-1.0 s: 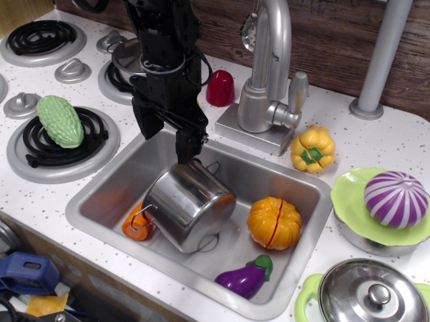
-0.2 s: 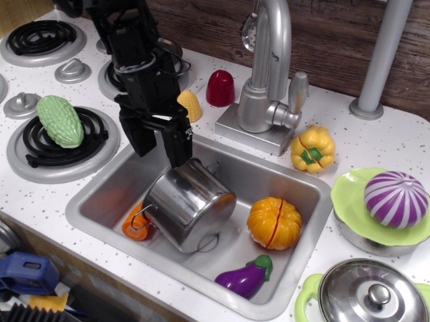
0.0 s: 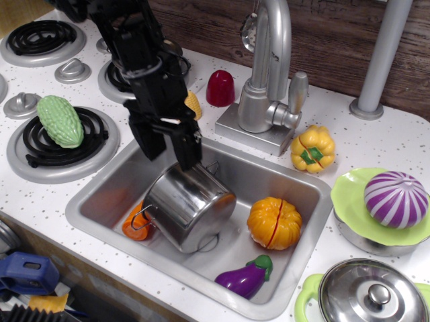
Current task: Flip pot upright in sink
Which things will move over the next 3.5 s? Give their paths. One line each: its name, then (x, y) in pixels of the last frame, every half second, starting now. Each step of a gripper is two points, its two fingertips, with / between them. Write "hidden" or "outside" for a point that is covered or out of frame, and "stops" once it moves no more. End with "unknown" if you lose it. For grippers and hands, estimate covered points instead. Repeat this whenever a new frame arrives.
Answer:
tall steel pot: (189, 205) (190, 208) (192, 210) (187, 209) (156, 197) (155, 188) (158, 196) (160, 203)
orange toy carrot: (140, 221) (140, 220) (141, 220) (139, 220) (124, 221) (134, 224) (127, 224) (122, 223)
black robot gripper: (153, 159)/(187, 169) (163, 171)/(191, 179) (174, 183)/(195, 189) (180, 192)/(194, 196) (167, 187)/(179, 193) (172, 189)/(184, 196) (164, 190)/(192, 201) (158, 190)/(199, 206)

